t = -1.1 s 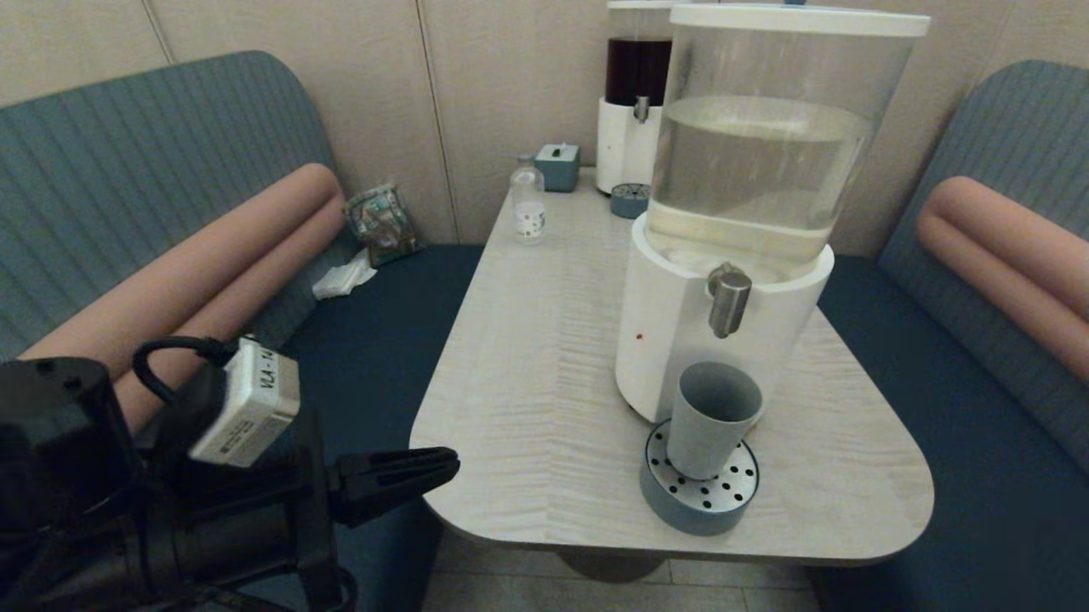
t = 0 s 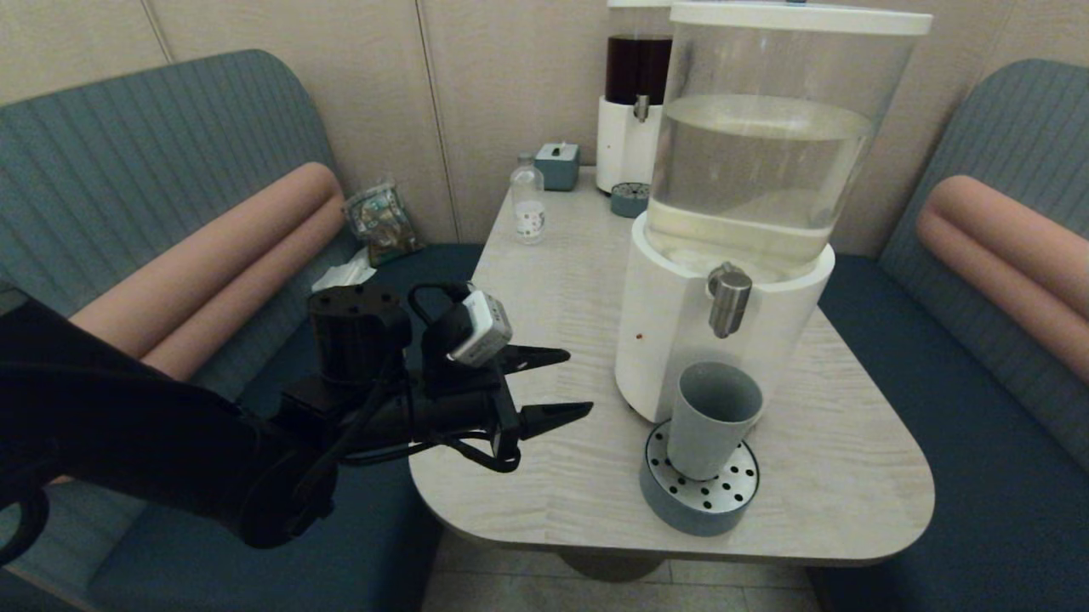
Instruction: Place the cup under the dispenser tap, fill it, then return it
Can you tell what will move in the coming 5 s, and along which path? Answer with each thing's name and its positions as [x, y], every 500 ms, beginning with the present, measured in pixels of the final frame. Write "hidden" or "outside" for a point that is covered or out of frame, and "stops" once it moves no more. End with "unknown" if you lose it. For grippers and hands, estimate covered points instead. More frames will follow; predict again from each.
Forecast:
grey cup: [711, 420] [711, 420] [711, 420] [714, 419] [716, 419] [718, 420] [706, 413] [652, 379] [563, 338] [489, 310] [476, 318]
robot's left gripper: [559, 385] [630, 419] [673, 428] [691, 413] [704, 409] [715, 413] [707, 416] [645, 367] [572, 334] [478, 296] [475, 309]

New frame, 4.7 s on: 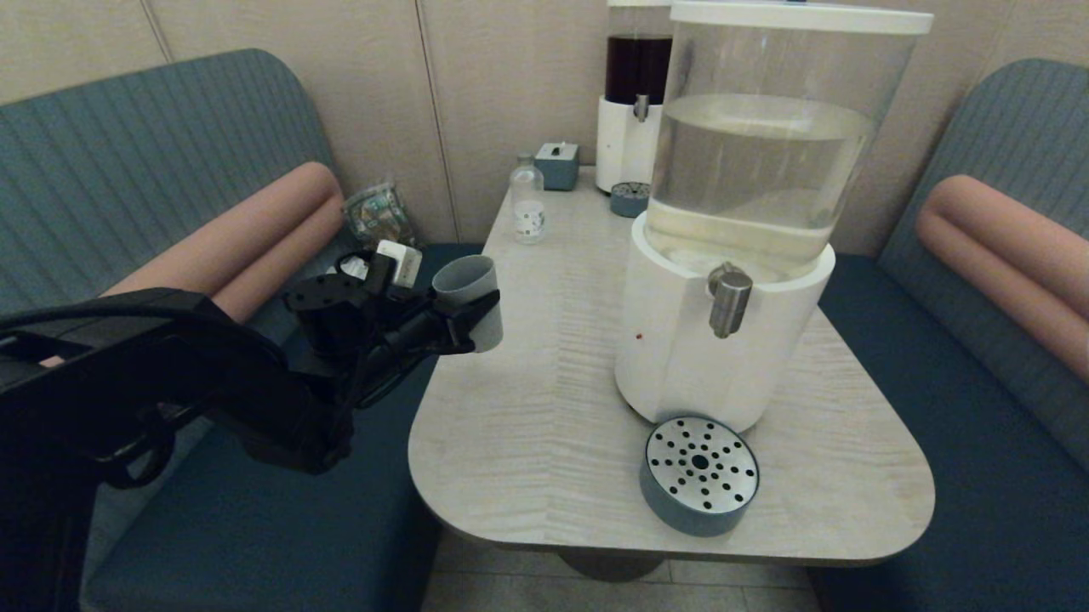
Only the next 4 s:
grey cup: [470, 304] [479, 325] stops
robot's left gripper: [470, 295] [478, 316] [481, 321] [480, 318] [456, 336] [354, 274] outside outside outside

